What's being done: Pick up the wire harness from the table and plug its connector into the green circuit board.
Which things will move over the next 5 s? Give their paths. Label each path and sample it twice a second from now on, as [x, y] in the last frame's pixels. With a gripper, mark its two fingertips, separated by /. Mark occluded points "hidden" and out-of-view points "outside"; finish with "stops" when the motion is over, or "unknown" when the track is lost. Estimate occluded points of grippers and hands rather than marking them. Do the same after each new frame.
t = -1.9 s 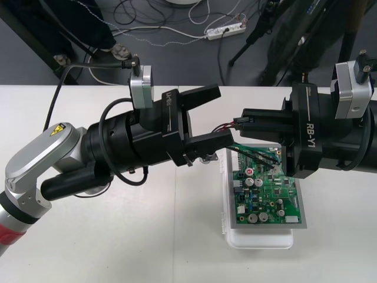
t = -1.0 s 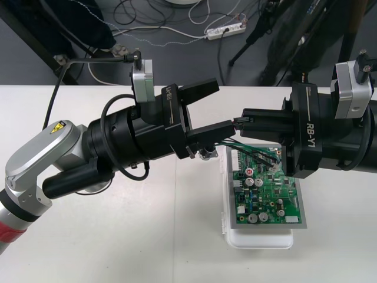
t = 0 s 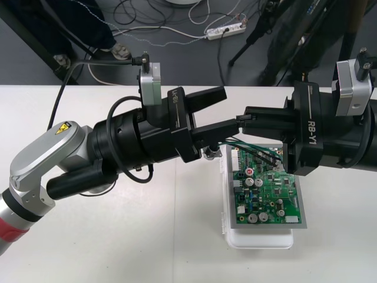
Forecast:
wire harness with black connector: [238, 144] [240, 143] [241, 142] [243, 146] [242, 147] [230, 150] [210, 157] [190, 163] [157, 174] [148, 191] [163, 196]
robot's left gripper: [233, 128]/[224, 100] [236, 126]/[231, 109] [238, 125]/[236, 116] [241, 124]/[241, 122] [240, 123]/[240, 121] [241, 123]/[241, 121] [237, 131]/[237, 130] [179, 145]/[179, 144] [142, 163]/[143, 161] [136, 187]/[136, 186] [158, 194]/[158, 193]
robot's right gripper: [243, 121]/[243, 114] [245, 118]/[246, 112] [247, 117]/[248, 111] [250, 115]/[250, 108] [250, 115]/[250, 108] [247, 133]/[250, 96] [247, 149]/[250, 94] [283, 184]/[274, 127] [314, 174]/[307, 122] [322, 182]/[316, 134] [332, 197]/[326, 154]

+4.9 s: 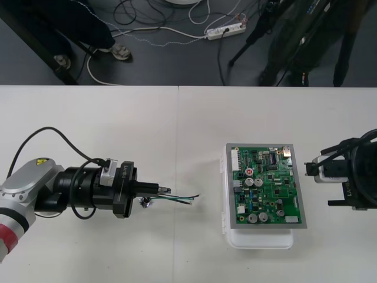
wire harness with black connector: [162, 197] [165, 194] [172, 192] [184, 193] [191, 192] [196, 192] [200, 191] [203, 192] [205, 193] [207, 194] [209, 194]
robot's left gripper: [155, 194]/[155, 192] [161, 191]/[161, 190] [169, 187]/[169, 186] [183, 191]/[183, 190] [193, 191]/[193, 189] [199, 191]/[199, 190] [210, 190]/[210, 189] [212, 189]/[212, 188] [216, 195]/[216, 194] stops
robot's right gripper: [330, 197]/[324, 154] [330, 200]/[325, 161] [320, 205]/[318, 166] [313, 207]/[311, 169] [306, 212]/[303, 174] [301, 208]/[299, 171] [299, 201]/[296, 164] [298, 202]/[294, 165] stops

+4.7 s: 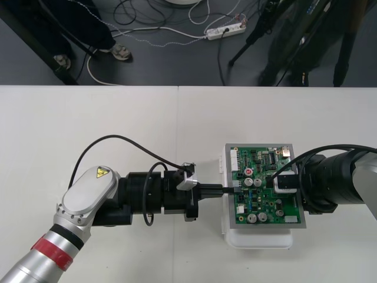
robot's left gripper: [218, 195]/[218, 194] [219, 195]/[219, 194] [223, 195]/[223, 194] [223, 195]/[223, 193] [225, 207]/[221, 180] [206, 200]/[202, 173] [164, 179]/[160, 153] [125, 168]/[125, 140] [131, 135]/[132, 105] [132, 118]/[135, 84] [130, 113]/[133, 79]
robot's right gripper: [298, 202]/[293, 165] [298, 202]/[293, 165] [298, 202]/[293, 165] [298, 202]/[293, 165] [298, 202]/[293, 165] [301, 203]/[296, 166] [337, 194]/[332, 153] [332, 188]/[328, 139] [292, 184]/[295, 128] [281, 187]/[282, 127] [287, 178]/[281, 116]

